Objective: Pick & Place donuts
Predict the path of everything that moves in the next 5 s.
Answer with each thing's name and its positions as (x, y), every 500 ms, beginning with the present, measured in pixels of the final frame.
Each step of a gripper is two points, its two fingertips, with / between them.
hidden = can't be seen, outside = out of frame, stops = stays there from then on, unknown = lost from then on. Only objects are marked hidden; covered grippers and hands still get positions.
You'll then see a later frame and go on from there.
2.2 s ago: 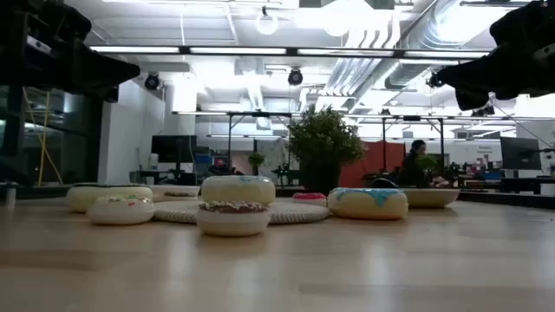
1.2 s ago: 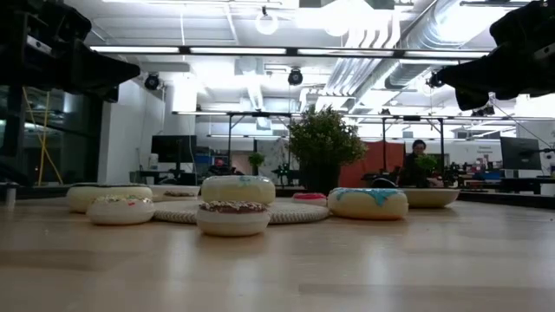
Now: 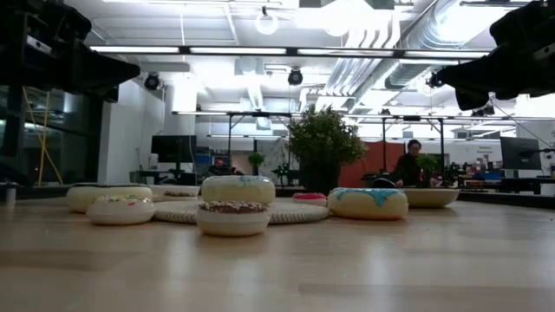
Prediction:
robot's left gripper: (137, 77)/(137, 77) (137, 77)/(137, 77) (143, 62)/(143, 61) (142, 46)/(142, 46) (136, 35)/(136, 35) (138, 65)/(135, 58) (124, 107)/(116, 89) (125, 98)/(116, 84) (118, 129)/(118, 123) (133, 149)/(135, 146) (124, 153)/(125, 154)

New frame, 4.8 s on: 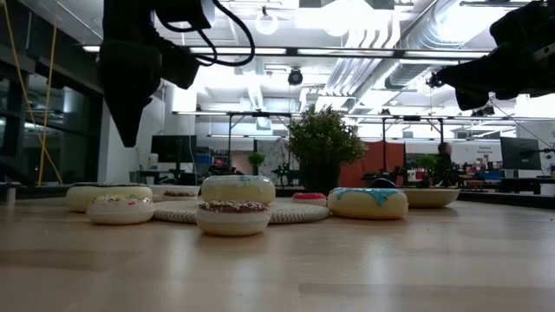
large donut with dark icing: (109, 198) (109, 198) (109, 198) (109, 198) (109, 198) (107, 198) (108, 196) (114, 182) (129, 159) (143, 153) (141, 161)
robot's left gripper: (131, 148)/(131, 147) (120, 162)/(121, 164) (115, 177)/(114, 182) (120, 181)/(119, 186) (115, 194)/(111, 201) (117, 198)/(112, 205) (115, 200)/(111, 204) (117, 182)/(114, 183) (126, 152)/(128, 153) (134, 156)/(141, 157) (129, 162)/(137, 163)

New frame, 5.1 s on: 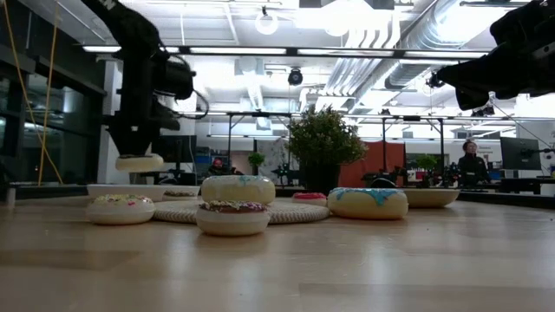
large donut with dark icing: (140, 163) (130, 176) (132, 180) (130, 188) stops
robot's left gripper: (125, 165)/(133, 166) (113, 175)/(123, 177) (114, 180)/(125, 182) (108, 178)/(128, 183) (134, 165)/(152, 167) (177, 139)/(189, 136) (202, 110)/(210, 102) (215, 116)/(214, 101) (224, 136)/(201, 126) (235, 152)/(204, 147) (244, 170)/(217, 169)

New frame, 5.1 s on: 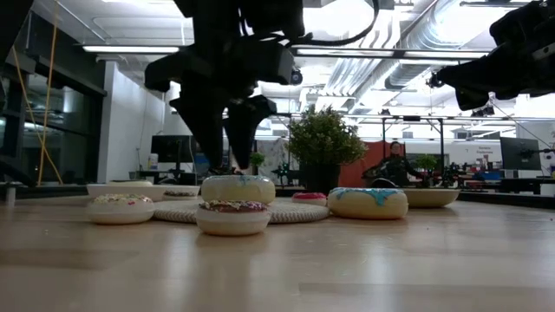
large donut with white icing: (238, 190) (238, 190) (240, 190) (241, 190) (237, 173) (231, 150) (225, 126) (202, 141) (182, 164) (176, 176) (177, 182)
robot's left gripper: (245, 169)/(218, 169) (242, 173)/(217, 172) (244, 188)/(224, 190) (244, 197)/(225, 201) (244, 197)/(228, 203) (236, 192)/(227, 194) (233, 131)/(234, 128) (195, 147)/(200, 147) (180, 171)/(185, 172) (178, 180)/(184, 182) (178, 186)/(187, 189)

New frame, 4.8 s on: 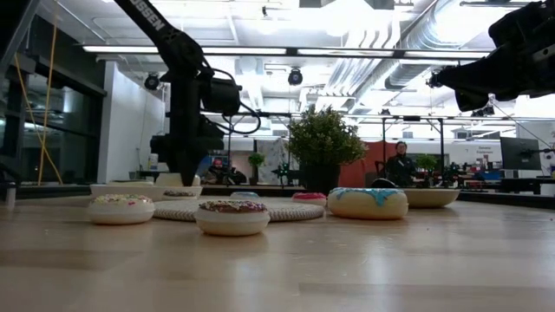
robot's left gripper: (179, 186)/(186, 188) (176, 186)/(187, 189) (181, 176)/(193, 179) (204, 152)/(215, 153) (244, 125)/(251, 121) (278, 136)/(283, 127) (354, 136)/(344, 131) (365, 147)/(350, 148) (366, 177)/(350, 183) (369, 182)/(355, 190) (364, 195)/(348, 203)
robot's right gripper: (438, 78)/(437, 79) (438, 78)/(437, 79) (438, 78)/(437, 79) (438, 78)/(437, 79) (438, 78)/(437, 79) (438, 79)/(437, 79) (436, 87)/(436, 88) stops

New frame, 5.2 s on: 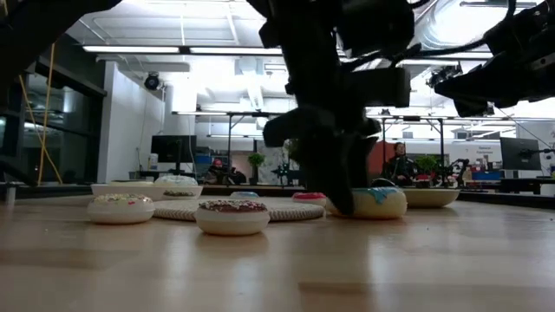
large donut with blue icing: (367, 203) (366, 203) (360, 197) (341, 154) (297, 136) (242, 135) (188, 146) (158, 157) (147, 167) (145, 176) (143, 178)
robot's left gripper: (366, 202)/(350, 212) (366, 205)/(354, 213) (359, 197)/(350, 203) (342, 141)/(344, 141) (306, 136)/(316, 133) (246, 136)/(256, 135) (196, 146)/(207, 145) (159, 160)/(169, 160) (152, 164)/(162, 165) (149, 176)/(159, 178) (149, 181)/(159, 184)

